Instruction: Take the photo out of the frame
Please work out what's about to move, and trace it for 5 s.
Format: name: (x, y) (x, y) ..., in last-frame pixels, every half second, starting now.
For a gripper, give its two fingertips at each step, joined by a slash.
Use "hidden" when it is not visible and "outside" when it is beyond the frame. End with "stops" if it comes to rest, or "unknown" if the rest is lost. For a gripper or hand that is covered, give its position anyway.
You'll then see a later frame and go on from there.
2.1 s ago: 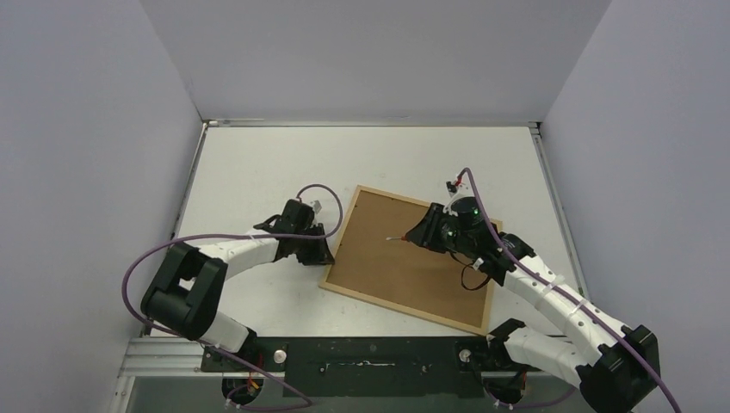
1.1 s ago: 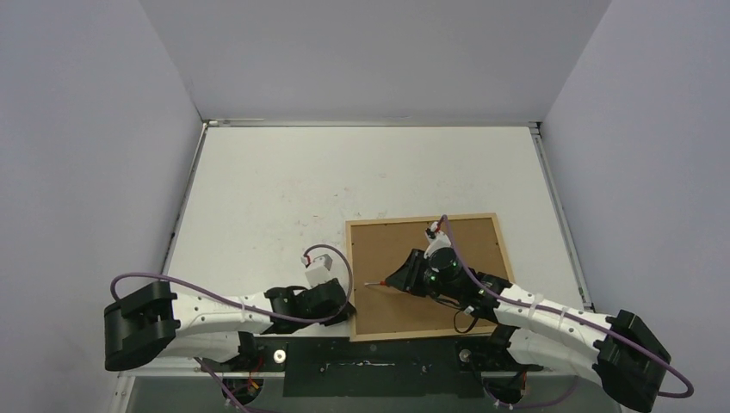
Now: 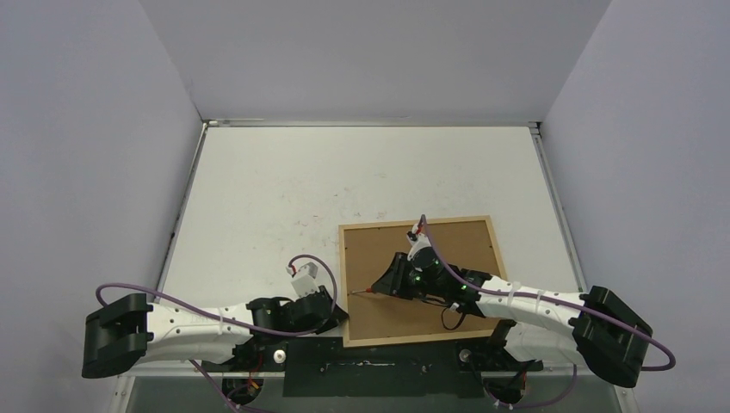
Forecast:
red-handled screwdriver: (370, 291) (371, 292) (368, 291) (367, 289) (367, 285) (365, 283) (361, 284) (358, 284) (356, 285) (361, 285) (366, 284)
robot's right gripper: (373, 288)/(379, 289) (374, 290)/(380, 291) (371, 287)/(377, 289) (370, 285)/(376, 286) (369, 279)/(375, 280) (366, 277)/(372, 277) (361, 279)/(368, 279) (356, 281)/(363, 280) (349, 287)/(357, 284) (362, 281)/(368, 281) (370, 279)/(375, 280)

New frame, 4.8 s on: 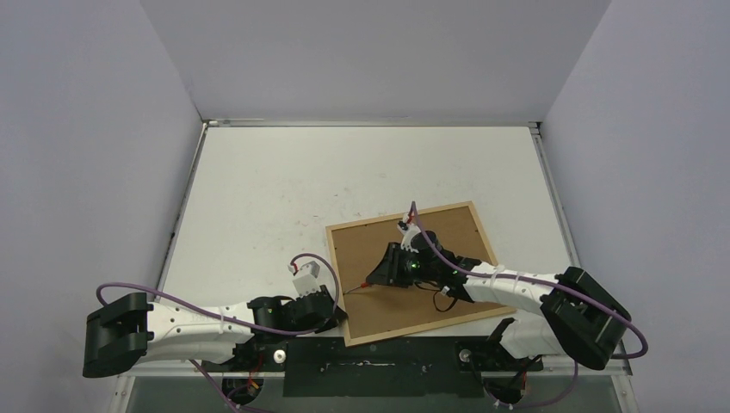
wooden picture frame: (415, 269) (415, 269) (415, 269) (415, 269) (415, 269) (415, 269) (414, 268) (407, 262) (402, 258) stops
red-handled screwdriver: (365, 284) (367, 285) (372, 281) (370, 284) (367, 287) (367, 285) (366, 284) (361, 283) (352, 285) (346, 294) (355, 290)
robot's right gripper: (367, 280)/(373, 281) (370, 280)/(375, 281) (373, 277)/(377, 279) (374, 276)/(379, 278) (371, 280)/(375, 282) (374, 277)/(379, 279) (370, 277)/(374, 279) (361, 277)/(367, 278) (350, 282)/(357, 280) (340, 290)/(347, 286) (349, 287)/(356, 283)

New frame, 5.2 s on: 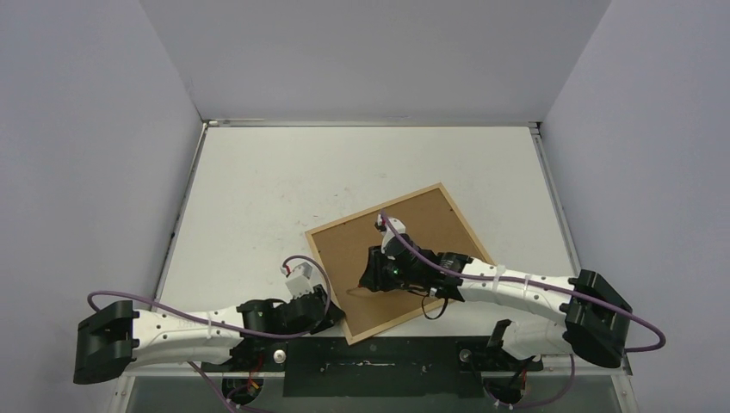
red-handled screwdriver: (363, 285) (374, 275) (380, 270) (380, 270) (373, 274) (365, 277) stops
robot's right gripper: (361, 281)/(368, 280) (377, 269)/(384, 269) (384, 264)/(390, 264) (381, 266)/(387, 267) (375, 269)/(380, 269) (366, 270)/(371, 271) stops

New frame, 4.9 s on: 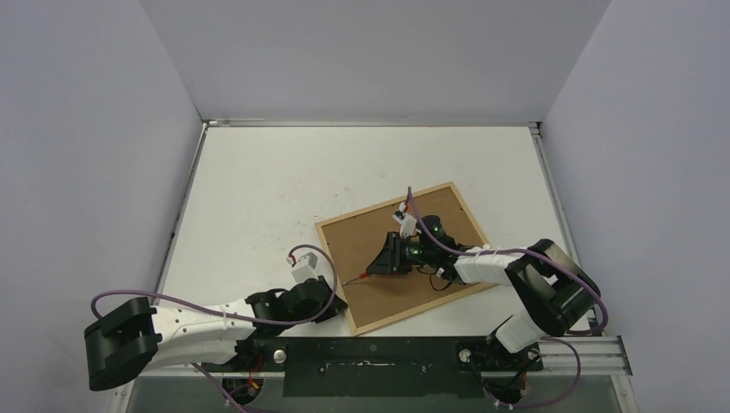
wooden picture frame: (407, 253) (403, 249) (400, 245) (396, 242) (395, 242) (395, 242) (395, 242) (395, 242) (397, 242) (399, 244) (403, 257)
red-handled screwdriver: (365, 275) (360, 277) (356, 279) (352, 282) (370, 254) (385, 251) (389, 254) (389, 254) (388, 256) (379, 253) (368, 246)
robot's left gripper: (342, 307)/(344, 306) (344, 306)/(347, 305) (344, 306)/(347, 305) (344, 306)/(346, 305) (340, 308)/(346, 305) (306, 304)/(324, 293) (304, 293)/(325, 277) (317, 273)/(334, 259) (322, 268)/(328, 265) (323, 265)/(328, 264) (322, 258)/(326, 258)
robot's right gripper: (367, 271)/(371, 271) (361, 273)/(366, 271) (355, 279)/(361, 275) (348, 285)/(355, 280) (364, 264)/(370, 261) (392, 254)/(399, 254) (392, 255)/(398, 254) (392, 255)/(398, 254) (391, 256)/(397, 255) (383, 254)/(390, 254) (373, 247)/(378, 248)

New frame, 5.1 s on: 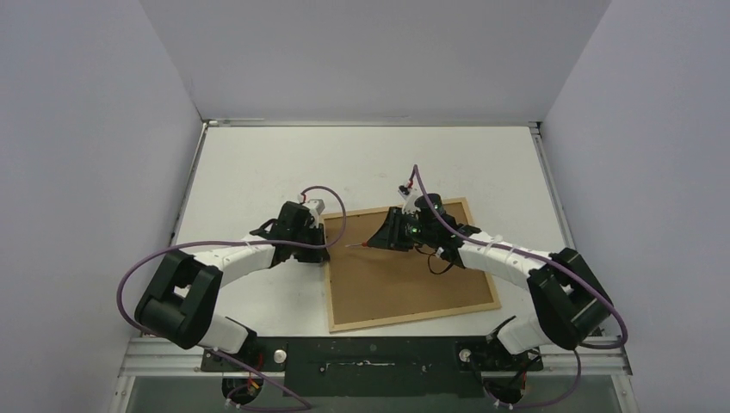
wooden picture frame: (404, 261) (402, 262) (401, 262) (401, 262) (401, 262) (400, 260) (397, 256) (394, 254) (391, 252) (388, 250) (386, 243)
red-handled screwdriver: (365, 244) (354, 236) (350, 234) (349, 234) (349, 233) (346, 231) (340, 229) (333, 229) (324, 231) (315, 235) (314, 236)
robot's left gripper: (323, 257)/(328, 257) (323, 256)/(328, 256) (323, 256)/(327, 256) (323, 256)/(327, 256) (323, 256)/(327, 256) (322, 256)/(326, 256) (318, 255)/(323, 255) (317, 256)/(322, 256) (315, 257)/(319, 257) (312, 258)/(317, 258) (309, 256)/(313, 256)
robot's right gripper: (369, 243)/(374, 244) (358, 236)/(363, 237) (355, 230)/(359, 232) (353, 233)/(357, 234) (352, 232)/(356, 233) (349, 230)/(353, 231) (338, 230)/(343, 229) (330, 231)/(336, 229) (322, 234)/(329, 231) (315, 239)/(321, 235) (309, 238)/(316, 235)

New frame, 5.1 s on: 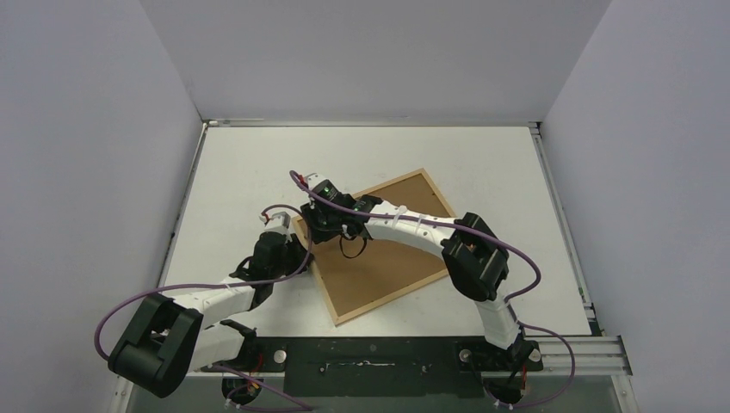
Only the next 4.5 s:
wooden picture frame: (386, 241) (387, 241) (390, 243) (399, 245) stops
red-handled screwdriver: (314, 236) (317, 231) (322, 219) (379, 217) (389, 217) (398, 219) (406, 223) (413, 228) (420, 232) (420, 232)
robot's left gripper: (309, 256)/(313, 255) (308, 256)/(313, 255) (312, 259)/(316, 258) (324, 264)/(325, 264) (316, 258)/(329, 257) (309, 220)/(330, 223) (317, 214)/(333, 221) (318, 212)/(333, 219) (322, 212)/(333, 218) (332, 232)/(335, 233)
robot's right gripper: (309, 238)/(315, 235) (313, 235)/(319, 233) (322, 219)/(328, 218) (378, 217)/(384, 217) (395, 211)/(402, 212) (402, 219)/(408, 220) (415, 228)/(421, 228) (420, 233)/(427, 234) stops

